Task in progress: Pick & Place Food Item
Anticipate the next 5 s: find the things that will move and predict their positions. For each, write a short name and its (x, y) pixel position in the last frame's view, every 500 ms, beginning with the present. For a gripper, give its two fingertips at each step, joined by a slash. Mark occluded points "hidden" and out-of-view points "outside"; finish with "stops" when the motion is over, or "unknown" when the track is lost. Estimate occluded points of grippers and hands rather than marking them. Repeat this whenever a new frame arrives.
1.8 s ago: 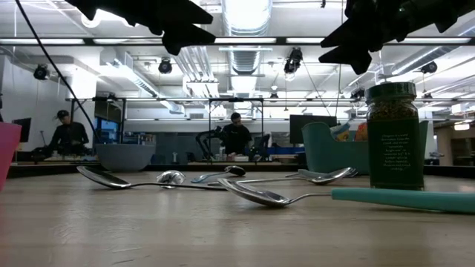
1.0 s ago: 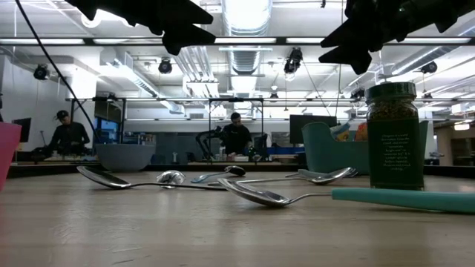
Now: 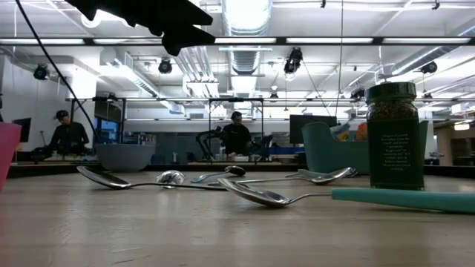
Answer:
robot's right gripper: outside outside/(354, 3) outside/(367, 6) (376, 16)/(395, 40) (375, 61)/(394, 76) (375, 96)/(393, 106) (379, 124)/(394, 130) (382, 134)/(398, 139) (371, 129)/(390, 136) (378, 132)/(397, 136) (386, 135)/(401, 136)

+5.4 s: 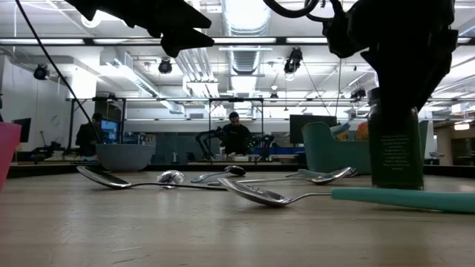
green-labelled oregano jar: (395, 139) (380, 126) (364, 114) (299, 42) (213, 31) (171, 67) (176, 124) (176, 136) (174, 136) (171, 136) (167, 136)
robot's right gripper: (389, 135)/(397, 135) (389, 135)/(397, 135) (359, 105)/(369, 110) (293, 28)/(308, 47) (208, 14)/(227, 36) (166, 49)/(189, 69) (171, 118)/(194, 127) (171, 125)/(195, 133) (169, 120)/(193, 128) (158, 116)/(192, 129) (157, 111)/(195, 125)

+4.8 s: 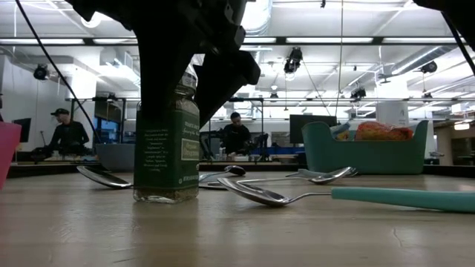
robot's left gripper: (210, 51)/(206, 35) (210, 51)/(205, 35) (209, 53)/(204, 37) (208, 54)/(203, 39) (207, 56)/(202, 41) (207, 57)/(202, 41) (207, 57)/(202, 41) (207, 57)/(202, 41) (188, 71)/(186, 49) (148, 36)/(146, 4) (133, 66)/(137, 46)
robot's right gripper: (155, 115)/(194, 129) (167, 67)/(201, 88) outside/(216, 6) outside outside/(292, 1) outside outside outside stops

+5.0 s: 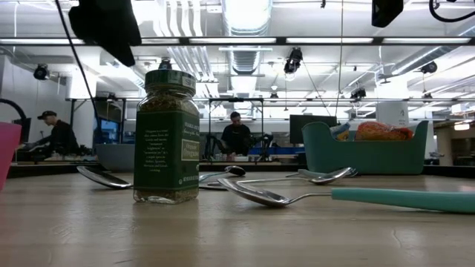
green-labelled oregano jar: (167, 136) (167, 136) (167, 136) (167, 136) (167, 136) (167, 136) (167, 136) (166, 136) (165, 135) (146, 82) (120, 35)
robot's left gripper: (133, 66)/(137, 46) (143, 58)/(151, 30) (158, 59)/(159, 15) (161, 95)/(150, 72) (179, 93)/(159, 76) (182, 111)/(162, 98) (187, 113)/(171, 104) (185, 111)/(175, 104) (184, 111)/(174, 103) (175, 76)/(167, 60) outside

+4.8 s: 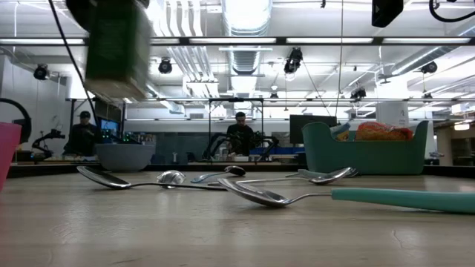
robot's left gripper: (144, 31)/(137, 5) outside outside outside outside outside outside outside outside outside outside

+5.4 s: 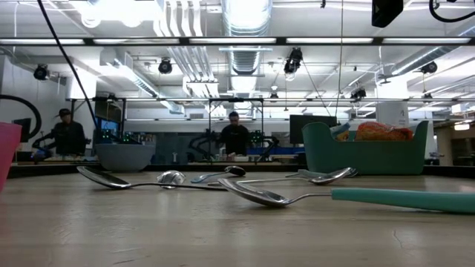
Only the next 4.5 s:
robot's left gripper: outside (77, 45)/(68, 7) (161, 74)/(173, 63) (184, 95)/(200, 85) (187, 93)/(203, 82) (193, 97)/(210, 85) (195, 100)/(211, 90) stops

